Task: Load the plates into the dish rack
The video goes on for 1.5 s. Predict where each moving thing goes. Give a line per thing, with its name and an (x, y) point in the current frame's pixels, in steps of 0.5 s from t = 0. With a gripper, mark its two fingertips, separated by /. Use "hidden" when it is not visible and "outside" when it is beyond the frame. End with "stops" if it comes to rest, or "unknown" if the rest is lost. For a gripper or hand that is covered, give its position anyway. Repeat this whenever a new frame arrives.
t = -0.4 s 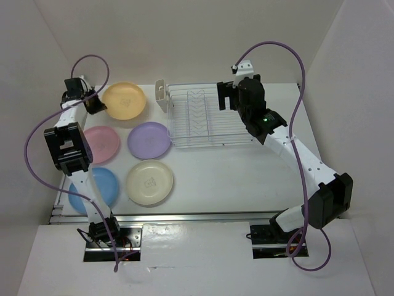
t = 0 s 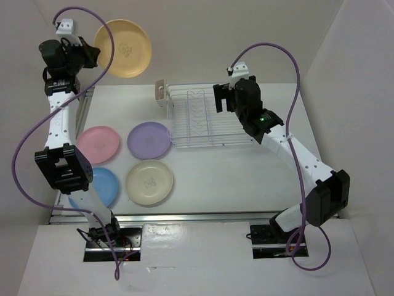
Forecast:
yellow plate: (123, 48) (189, 81) (192, 65) (195, 75)
robot's left gripper: (100, 49)/(100, 49) (170, 69)/(170, 69) (176, 53)/(176, 53) (182, 65)/(182, 65)
robot's right gripper: (218, 98)/(241, 92) (221, 99)/(243, 93) (229, 107)/(252, 101) (227, 111)/(249, 105)

